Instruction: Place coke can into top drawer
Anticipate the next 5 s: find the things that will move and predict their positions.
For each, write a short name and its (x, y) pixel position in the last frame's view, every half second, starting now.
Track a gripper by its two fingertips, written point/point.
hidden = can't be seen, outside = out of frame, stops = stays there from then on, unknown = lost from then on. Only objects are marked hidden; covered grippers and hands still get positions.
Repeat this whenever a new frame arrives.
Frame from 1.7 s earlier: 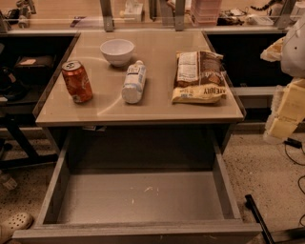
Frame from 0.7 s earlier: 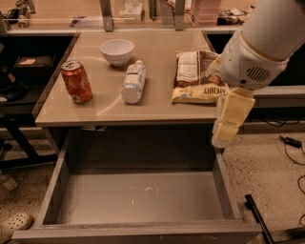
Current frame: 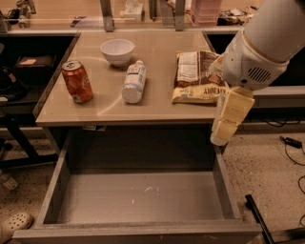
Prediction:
robot gripper: (218, 142)/(209, 69) (198, 111)/(204, 48) (187, 100)/(197, 41) (179, 99)/(189, 42) (147, 106)/(158, 49) (133, 110)/(141, 53) (116, 105)/(124, 55) (103, 98)/(113, 55) (97, 99)/(111, 55) (86, 95)/(103, 51) (77, 90)/(95, 46)

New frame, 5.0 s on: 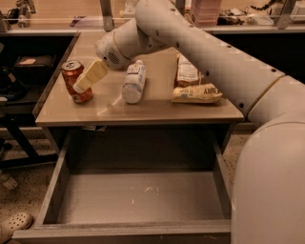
red coke can: (77, 81) (77, 81) (77, 81) (77, 81) (77, 80) (77, 79) (77, 82) (78, 91) (81, 112) (83, 126) (90, 136)
robot gripper: (77, 90)/(95, 46) (72, 87)/(90, 45) (70, 89)/(87, 48) (69, 91)/(84, 55) (69, 84)/(78, 65) (69, 82)/(76, 67) (69, 86)/(76, 70) (69, 95)/(77, 78) (70, 115)/(80, 98) (71, 129)/(82, 111) (78, 139)/(90, 122)

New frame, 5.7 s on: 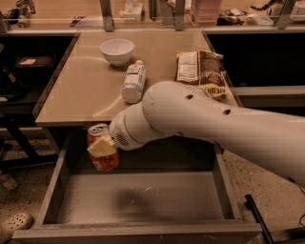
red coke can: (103, 148) (111, 154) (111, 157) (118, 163) (125, 168) (133, 168) (134, 167) stops
robot gripper: (91, 152)/(105, 134) (99, 158)/(114, 142) (99, 161)/(114, 145) (106, 165)/(124, 149) (113, 170)/(133, 153) (121, 170)/(141, 154) (122, 168)/(143, 154) (122, 168)/(143, 154) (124, 168)/(145, 153) (127, 169)/(152, 151) (132, 177)/(169, 148)

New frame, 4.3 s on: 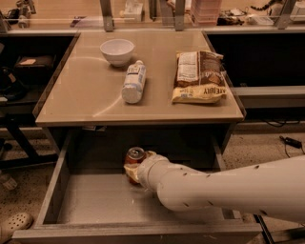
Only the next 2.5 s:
robot gripper: (125, 167)/(147, 152) (130, 174)/(163, 149) (135, 182)/(180, 146) (140, 184)/(195, 141) (146, 175)/(207, 132) (152, 166)/(219, 123)

